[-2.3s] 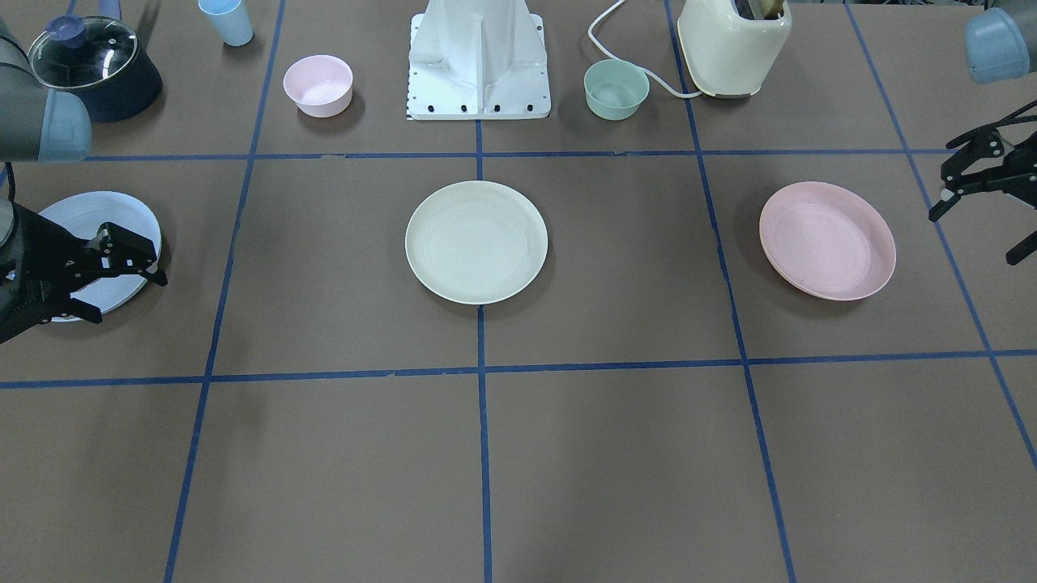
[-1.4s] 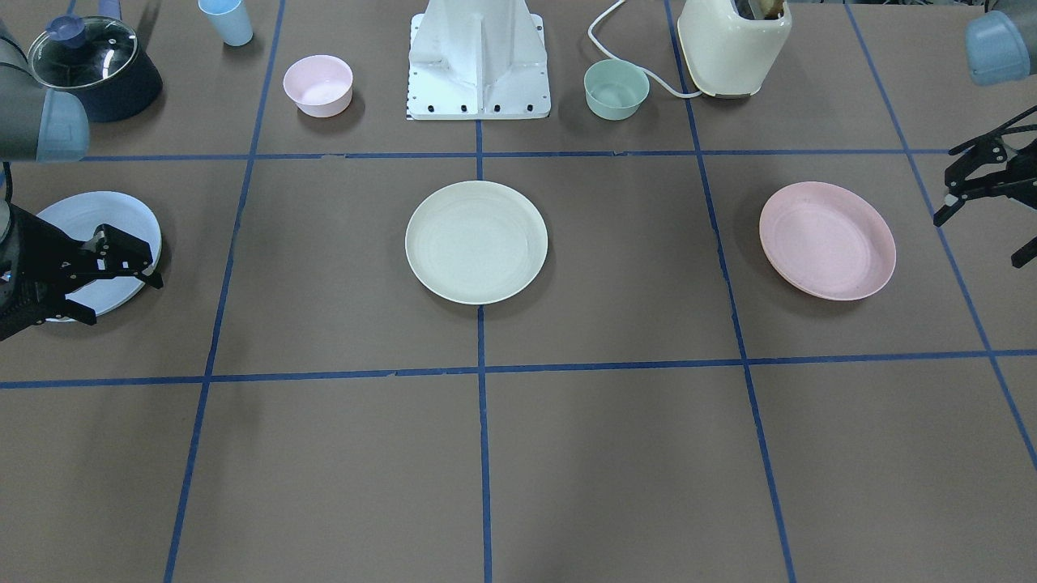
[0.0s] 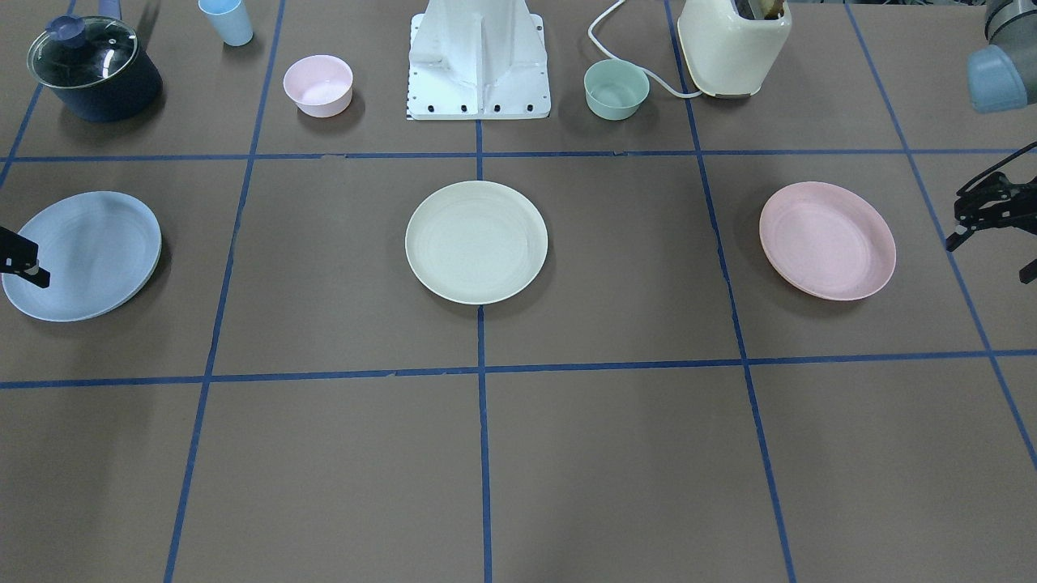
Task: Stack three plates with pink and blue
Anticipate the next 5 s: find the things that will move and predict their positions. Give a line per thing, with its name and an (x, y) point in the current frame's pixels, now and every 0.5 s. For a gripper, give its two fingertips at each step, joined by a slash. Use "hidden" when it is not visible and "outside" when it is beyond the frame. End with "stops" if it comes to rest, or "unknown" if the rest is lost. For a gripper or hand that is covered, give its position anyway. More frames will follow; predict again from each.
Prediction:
pink plate: (828, 240) (828, 240) (818, 242) (800, 245) (722, 238) (627, 228) (492, 221) (480, 227) (477, 235) stops
robot's left gripper: (1018, 278)/(951, 249) (950, 293)/(895, 269) (909, 289)/(860, 269) (872, 279)/(857, 273) (811, 251)/(810, 250) (697, 239)/(695, 239) (567, 227)/(565, 227) (537, 230)/(535, 229) (558, 229)/(523, 218) (599, 235)/(547, 218) (599, 231)/(547, 212)
robot's right gripper: (45, 282)/outside (27, 290)/outside (26, 294)/outside (28, 296)/outside (31, 296)/outside (30, 297)/outside (30, 296)/outside (31, 296)/outside (34, 296)/outside (36, 278)/outside (28, 281)/outside

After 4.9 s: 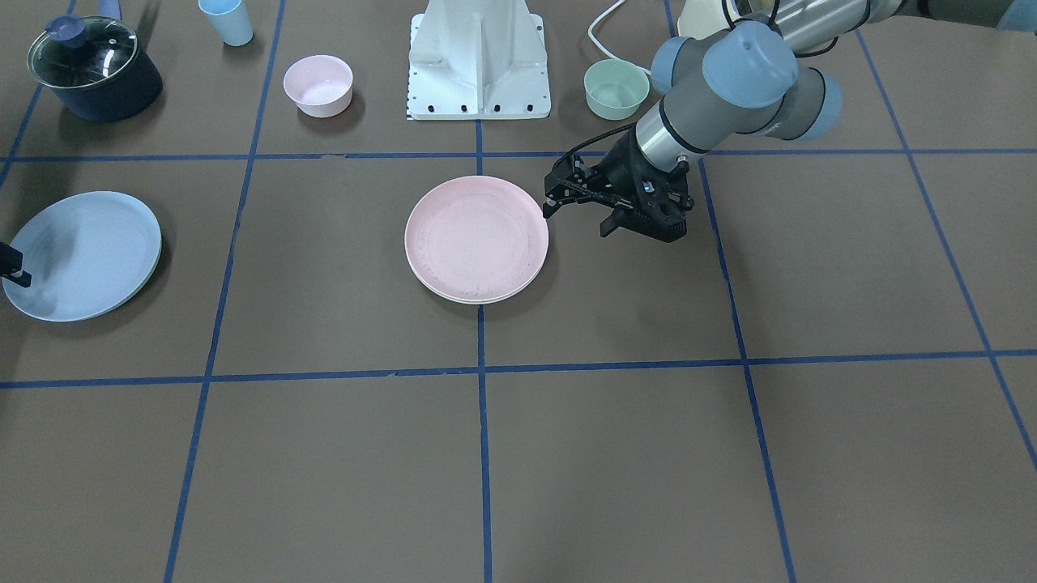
blue plate: (83, 256) (113, 255) (144, 254) (227, 246) (333, 234) (439, 223) (475, 236) stops
robot's left gripper: (599, 232)/(547, 214) (602, 227)/(549, 207) (619, 215)/(567, 195) (687, 211)/(635, 187) (716, 216)/(664, 192) (717, 216)/(665, 192) (716, 215)/(664, 191) (727, 219)/(674, 195) (828, 245)/(771, 220) (986, 286)/(920, 261) outside
robot's right gripper: (27, 280)/outside (29, 286)/(15, 290) (54, 267)/(51, 268) (166, 252)/(164, 253) (330, 235)/(327, 236) (387, 225)/(385, 225) (420, 245)/(399, 246) (394, 258)/(347, 259) (234, 294)/(183, 296) (22, 292)/outside outside

